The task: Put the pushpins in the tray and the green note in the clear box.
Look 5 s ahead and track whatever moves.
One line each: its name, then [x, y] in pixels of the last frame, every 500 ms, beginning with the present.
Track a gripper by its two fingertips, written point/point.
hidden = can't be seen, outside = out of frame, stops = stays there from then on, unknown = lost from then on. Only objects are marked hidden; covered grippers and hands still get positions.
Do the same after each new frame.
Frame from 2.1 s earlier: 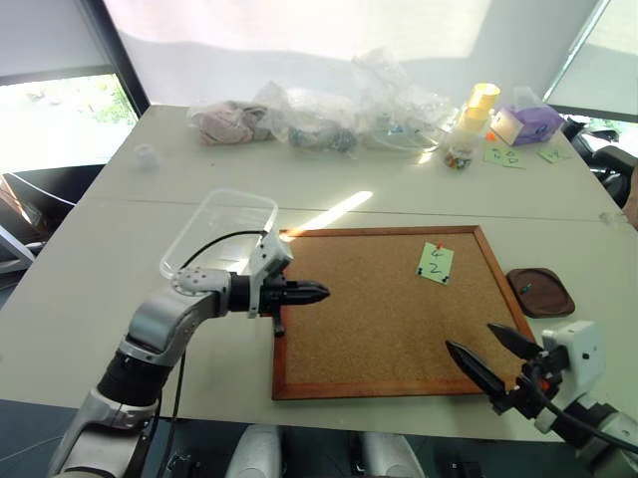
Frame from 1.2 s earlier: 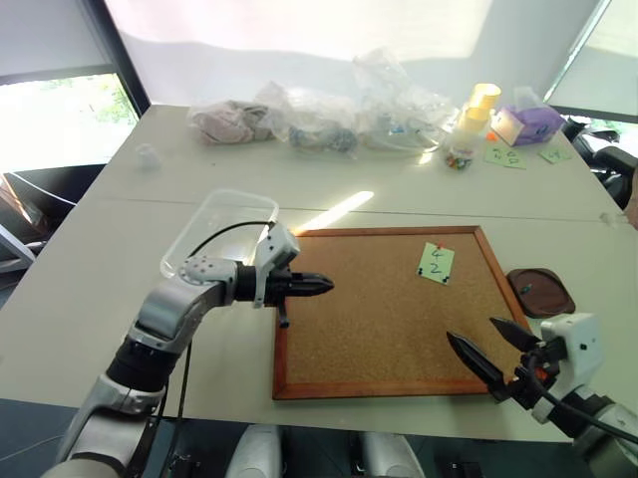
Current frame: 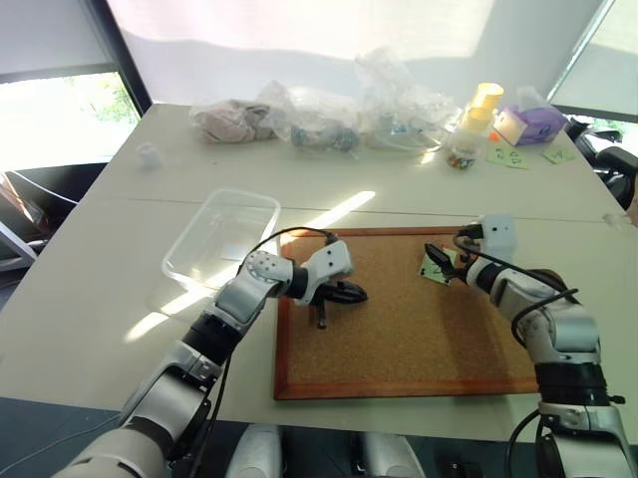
right gripper: [425, 244]/[460, 234] [430, 243]/[452, 236] [437, 242]/[448, 239] [441, 240]/[445, 239] [441, 242]/[447, 241] [440, 245]/[450, 244] [442, 244]/[446, 243] [456, 235]/[460, 234] [475, 225]/[478, 224] [558, 275]/[562, 274] [553, 276]/[557, 275]

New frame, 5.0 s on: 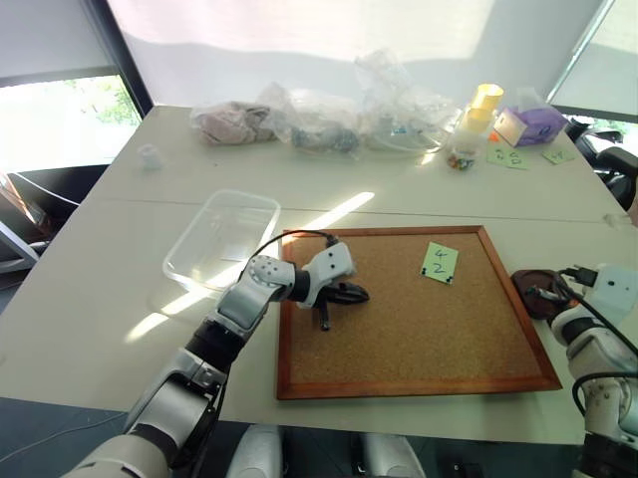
right gripper: [553, 276]/[557, 275] [524, 272]/[546, 273] [490, 267]/[534, 271] [431, 277]/[472, 271] [438, 276]/[458, 273] [451, 270]/[456, 269] [465, 257]/[469, 256] [550, 276]/[554, 275] [546, 275]/[556, 275] [535, 274]/[572, 276] [492, 266]/[532, 266]

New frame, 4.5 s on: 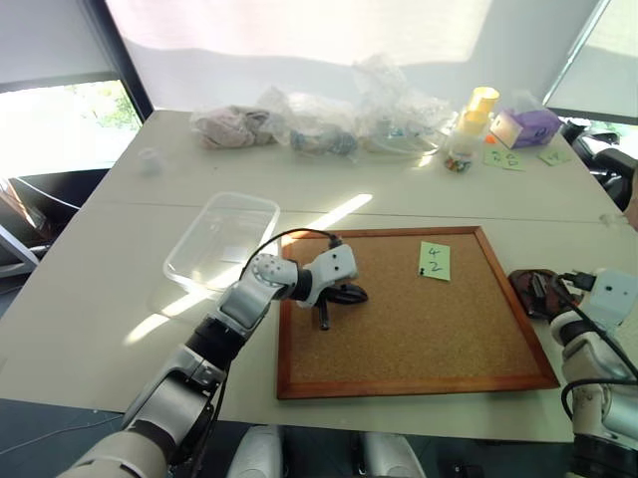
red pushpin: hidden hidden hidden [539, 289] [540, 289] [541, 290] [542, 291] [548, 294] stops
dark blue pushpin: hidden hidden hidden [538, 278] [539, 278] [540, 279] [542, 280] [548, 282] stops
green note marked 4 and 2: [436, 261] [436, 261] [436, 261] [436, 261] [436, 260] [441, 256] [445, 253] [449, 249] [446, 245] [435, 243] [426, 244]
left gripper: [367, 295]/[368, 299] [368, 295]/[369, 299] [369, 295]/[370, 299] [370, 296]/[371, 300] [370, 296]/[371, 300] [371, 296]/[372, 300] [372, 297]/[373, 301] [355, 266]/[362, 278] [376, 236]/[386, 249] [430, 220]/[437, 225] [436, 232]/[439, 235]
right gripper: [535, 274]/[572, 276] [492, 266]/[532, 266] [447, 261]/[489, 259] [409, 266]/[440, 262] [417, 267]/[427, 266] [422, 260]/[430, 259] [428, 254]/[432, 252] [432, 248]/[436, 246] [427, 246]/[431, 244] [415, 249]/[419, 246] [406, 254]/[410, 251]

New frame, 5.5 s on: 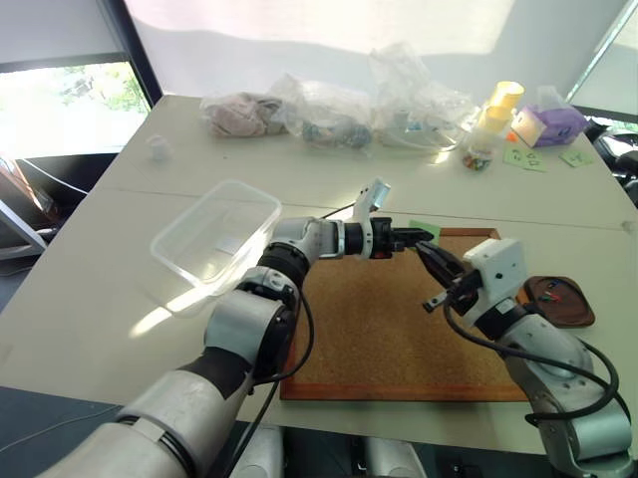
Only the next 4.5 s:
red pushpin: [552, 296] hidden hidden hidden hidden [547, 291] hidden [541, 288] [538, 287] hidden
dark blue pushpin: [552, 284] hidden hidden hidden hidden [547, 281] hidden [541, 278] [538, 276] hidden
green note marked 4 and 2: [422, 245] [415, 246] [412, 246] [413, 250] [415, 255] [401, 247] [325, 211] [217, 215] [223, 253] [223, 253]
left gripper: [433, 235]/[435, 237] [428, 234]/[430, 236] [427, 233]/[429, 235] [427, 238]/[429, 240] [428, 243]/[430, 245] [413, 236]/[415, 238] [337, 202]/[339, 204] [226, 201]/[232, 208] [218, 204]/[241, 230] [245, 178]/[266, 208]
right gripper: [416, 244]/[419, 241] [484, 255]/[488, 253] [547, 274]/[553, 273] [545, 274]/[564, 275] [543, 274]/[575, 277] [543, 259]/[587, 281] [438, 239]/[479, 230] [364, 268]/[397, 243] [358, 285]/[391, 258] [400, 283]/[436, 264]

